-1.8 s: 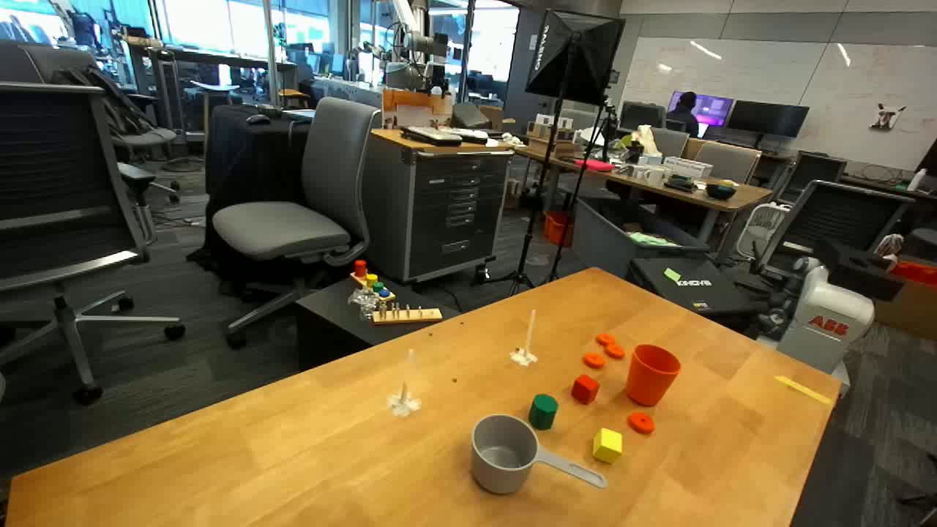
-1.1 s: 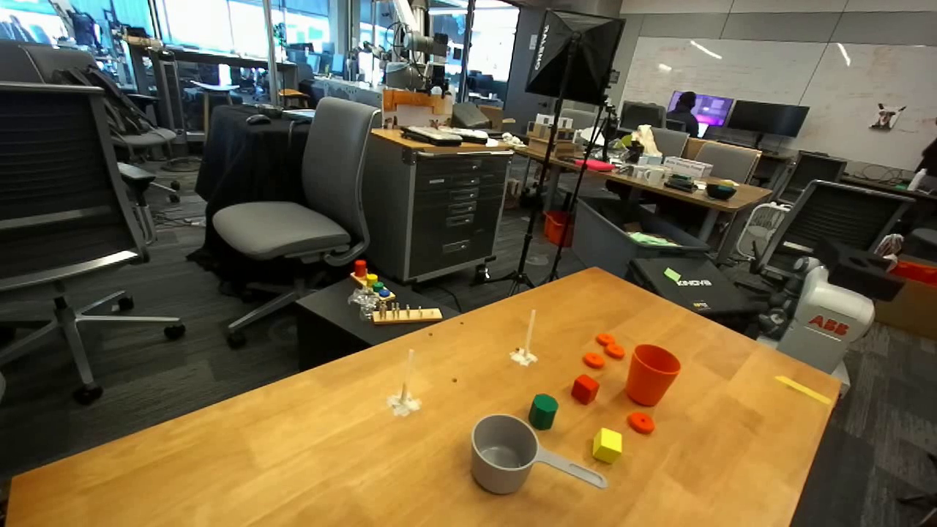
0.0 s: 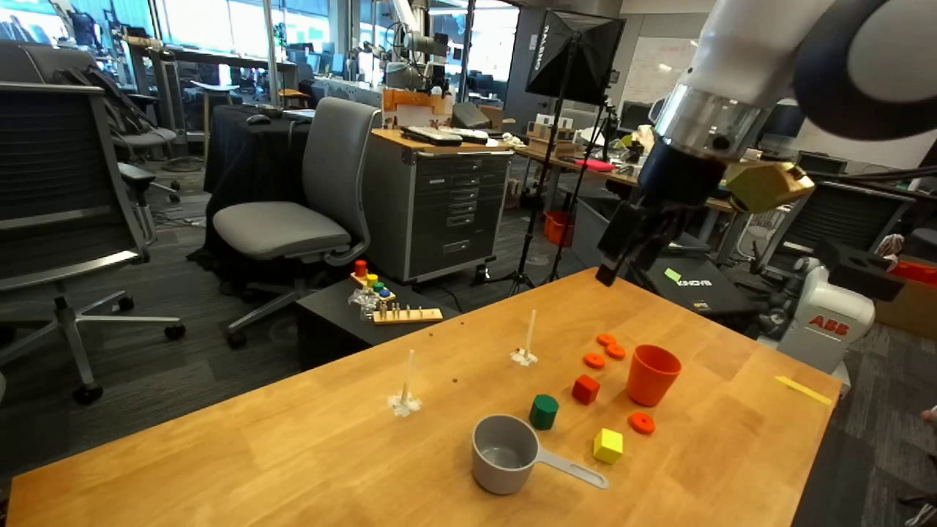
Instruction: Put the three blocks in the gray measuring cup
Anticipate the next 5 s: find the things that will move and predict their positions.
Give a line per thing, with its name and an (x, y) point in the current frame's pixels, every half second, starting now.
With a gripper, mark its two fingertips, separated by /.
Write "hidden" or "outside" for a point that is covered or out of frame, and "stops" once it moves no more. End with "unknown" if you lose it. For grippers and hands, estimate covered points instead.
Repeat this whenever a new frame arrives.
green cylinder block: (543, 411) (543, 411) (543, 411) (543, 411) (539, 414) (532, 413) (516, 377) (514, 398) (511, 418) (494, 450) (496, 454)
gripper: (640, 267)/(605, 281) (640, 274)/(605, 288) (631, 351)/(594, 369) (593, 388)/(555, 409) (556, 398)/(518, 420) (537, 404)/(519, 413) (516, 359)/(497, 364) (490, 349)/(467, 351) (513, 385)/(489, 388) (540, 389)/(498, 397) (587, 356)/(544, 371)

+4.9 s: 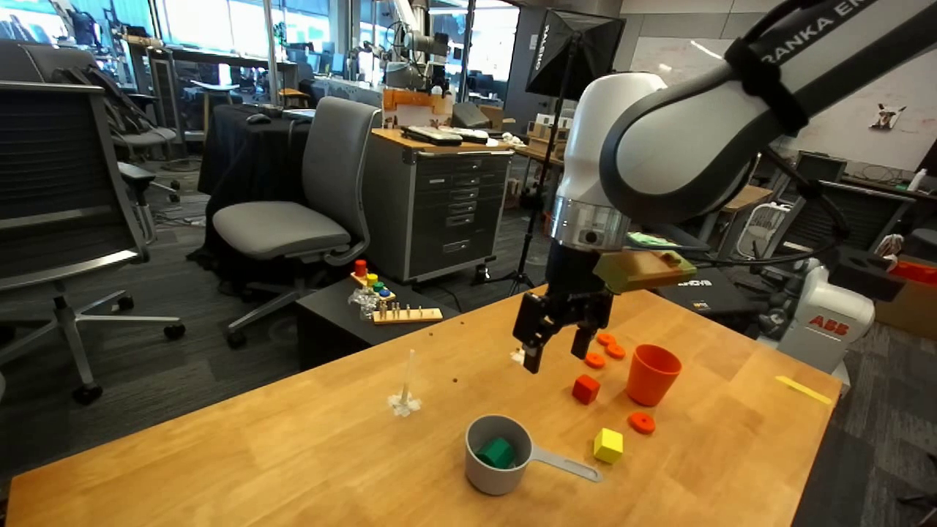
yellow cube block: (608, 445) (608, 445) (608, 445) (608, 445) (608, 445) (590, 406) (566, 367) (533, 357) (514, 402) (511, 423) (508, 444)
gripper: (576, 357)/(532, 370) (652, 386)/(623, 420) (674, 395)/(660, 442) (646, 410)/(628, 456) (620, 423)/(602, 457) (609, 428)/(597, 443) (569, 349)/(554, 359) (537, 352)/(518, 360) (520, 400)/(500, 410) (530, 403)/(491, 423) (566, 342)/(525, 362)

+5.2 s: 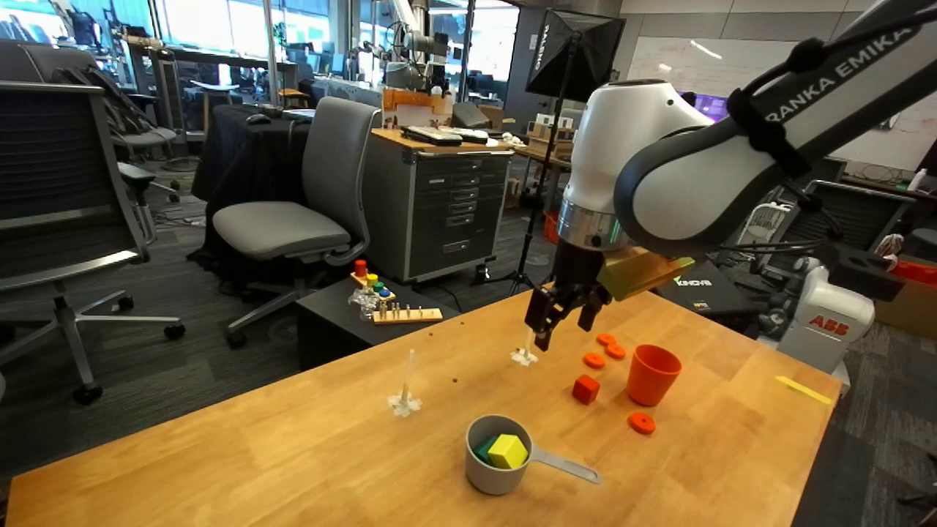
red cube block: (586, 389) (586, 389) (586, 389) (586, 389) (586, 389) (589, 387) (556, 353) (528, 372) (499, 391) (483, 407) (489, 422)
gripper: (582, 329)/(542, 347) (613, 344)/(572, 361) (631, 360)/(589, 374) (618, 378)/(575, 390) (615, 377)/(579, 386) (604, 395)/(589, 399) (569, 362)/(554, 365) (513, 348)/(495, 350) (491, 396)/(471, 399) (498, 416)/(479, 420) (510, 416)/(479, 421)

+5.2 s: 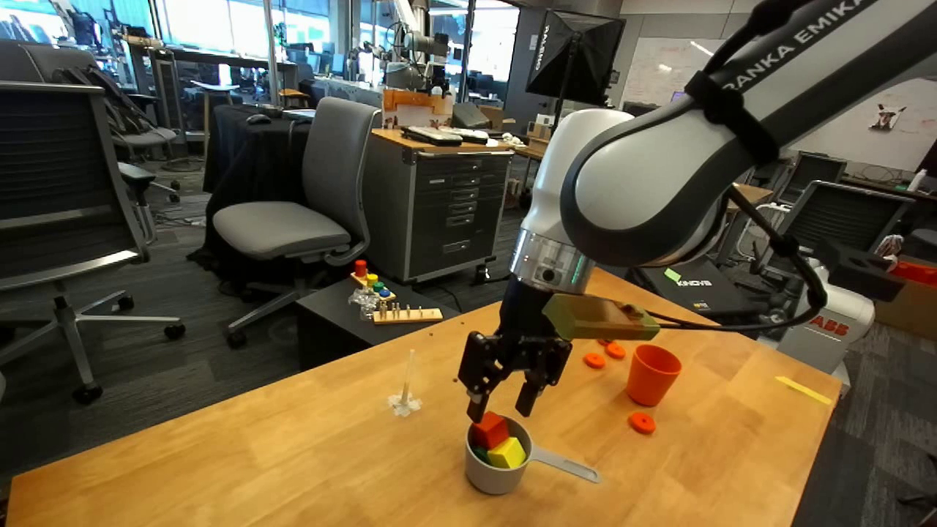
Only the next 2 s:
gripper: (520, 413)/(476, 419) (545, 391)/(490, 399) (599, 348)/(548, 366) (601, 311)/(553, 330) (586, 269)/(537, 283)

